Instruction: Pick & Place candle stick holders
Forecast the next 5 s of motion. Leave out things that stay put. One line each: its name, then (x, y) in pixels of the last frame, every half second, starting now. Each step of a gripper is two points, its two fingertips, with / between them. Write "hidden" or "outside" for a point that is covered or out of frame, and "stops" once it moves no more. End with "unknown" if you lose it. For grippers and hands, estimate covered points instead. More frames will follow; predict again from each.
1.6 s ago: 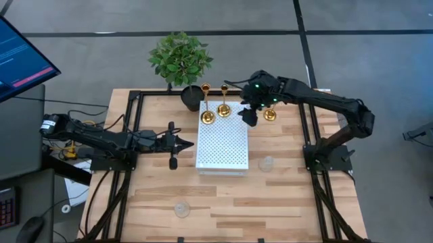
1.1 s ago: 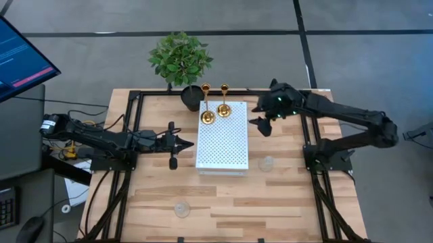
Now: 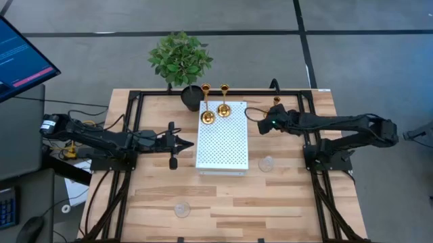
short gold candlestick holder: (272, 110) hidden hidden hidden (269, 105) (259, 103) (242, 113) (239, 115) stops
right gripper: (272, 110)/(268, 121) (273, 108)/(269, 117) (274, 106)/(271, 114) (274, 104)/(271, 110) (271, 102)/(270, 105) (262, 99)/(260, 102) (243, 109)/(243, 112) (240, 111)/(239, 113) stops

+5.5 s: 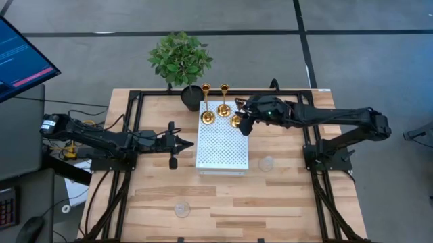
right gripper: (242, 105)/(235, 113) (254, 125)/(249, 134) (265, 144)/(264, 154) (266, 162)/(262, 173) (267, 161)/(264, 171) (269, 160)/(266, 170) (269, 159)/(266, 169) (269, 160)/(266, 167) (271, 159)/(268, 165) (273, 153)/(271, 159) (271, 144)/(268, 149)

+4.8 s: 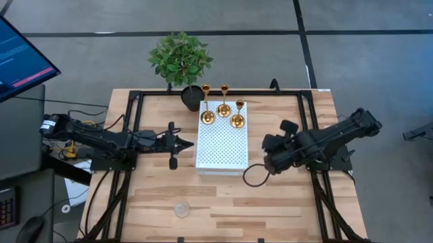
left gripper: (194, 144)/(194, 144) (194, 144)/(194, 144) (194, 144)/(194, 144) (194, 144)/(194, 144) (194, 144)/(194, 144) (194, 144)/(194, 144) (194, 144)/(194, 144) (194, 144)/(194, 144) (194, 147)/(194, 148) (194, 151)/(194, 152) (190, 162)/(190, 163)
right gripper: (275, 148)/(272, 153) (265, 138)/(263, 143) (244, 140)/(244, 145) (233, 140)/(233, 146) (232, 140)/(232, 146) (232, 140)/(232, 146) (231, 138)/(232, 150) (231, 140)/(232, 152) (241, 145)/(241, 153) (251, 151)/(251, 154) (256, 155)/(256, 156)

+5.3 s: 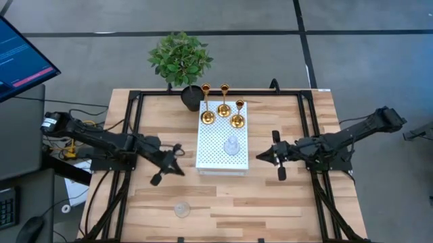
clear glass candlestick holder: (182, 209) (182, 209) (182, 209) (182, 210) (183, 211) (187, 213) (187, 214) (187, 214) (188, 213) (190, 212) (191, 210)
left gripper: (185, 174)/(184, 175) (168, 194)/(166, 196) (174, 196)/(170, 199) (180, 197)/(173, 202) (185, 199)/(177, 206) (188, 205)/(180, 213) (188, 208)/(180, 216) (189, 209)/(181, 217) (191, 204)/(185, 211) (193, 198)/(189, 204) (195, 192)/(193, 197)

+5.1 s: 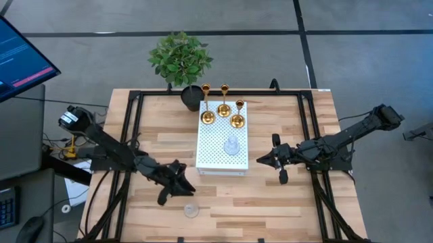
clear glass candlestick holder: (191, 210) (191, 210) (190, 209) (189, 209) (187, 203) (183, 195) (190, 174) (203, 153) (208, 149) (210, 148) (212, 148)
left gripper: (196, 190)/(194, 195) (194, 191)/(189, 194) (192, 195)/(187, 198) (190, 199)/(186, 202) (185, 196)/(182, 199) (179, 189)/(176, 191) (182, 169)/(179, 172) (199, 147)/(196, 150) (207, 142)/(203, 145) (210, 141)/(206, 144) (214, 140)/(209, 144)

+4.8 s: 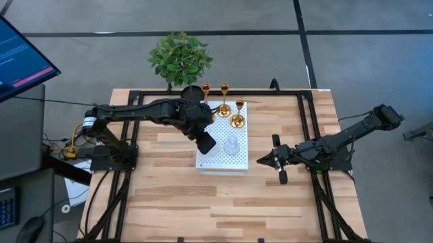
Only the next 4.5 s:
left gripper: (212, 140)/(208, 143) (215, 140)/(209, 145) (213, 137)/(204, 145) (211, 167)/(206, 171) (213, 162)/(211, 163) (213, 156)/(213, 157) (213, 153)/(213, 154) (214, 151)/(214, 152) (218, 149)/(218, 151) (218, 147)/(218, 148)

